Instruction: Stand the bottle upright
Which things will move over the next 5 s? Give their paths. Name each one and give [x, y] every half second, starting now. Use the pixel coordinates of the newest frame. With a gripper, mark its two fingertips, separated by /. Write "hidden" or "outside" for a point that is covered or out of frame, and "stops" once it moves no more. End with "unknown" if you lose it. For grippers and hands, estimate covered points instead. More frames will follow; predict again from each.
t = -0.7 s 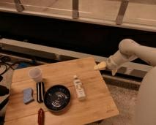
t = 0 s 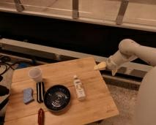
robot's right gripper: [94, 71]/[110, 74] [94, 71]/[110, 74] [94, 71]/[110, 74] [93, 71]/[109, 74] [92, 71]/[108, 73] [91, 71]/[107, 73] [90, 71]/[105, 73] [89, 72]/[104, 73] [88, 72]/[102, 72] [82, 70]/[97, 68] [77, 69]/[92, 66]

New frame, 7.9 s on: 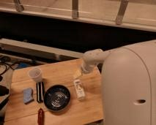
clear plastic bottle with white label: [79, 89] [79, 89] [79, 89] [80, 88] [80, 88] [80, 87] [81, 86] [81, 85] [81, 85] [82, 84] [82, 83]
robot's right gripper: [75, 78]/[89, 71] [73, 79]/[87, 72] [71, 81]/[85, 75] [71, 80]/[86, 74] [71, 81]/[85, 75] [69, 81]/[83, 76] [68, 82]/[80, 77] [73, 80]/[78, 78] [75, 79]/[76, 78] [74, 78]/[75, 78] [74, 76]/[75, 76]

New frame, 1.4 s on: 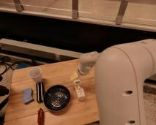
clear plastic bottle with white label: [79, 89] [80, 88] [80, 87] [81, 86] [81, 86] [81, 85] [82, 84] [82, 83] [83, 82] [83, 82] [83, 81]
robot's right gripper: [72, 80]/[86, 74] [71, 81]/[85, 75] [70, 81]/[83, 76] [68, 82]/[80, 77] [72, 81]/[78, 78] [75, 79]/[76, 79] [74, 78]/[75, 78] [74, 77]/[75, 76] [73, 74]/[74, 73] [74, 72]/[75, 71] [74, 69]/[75, 69]

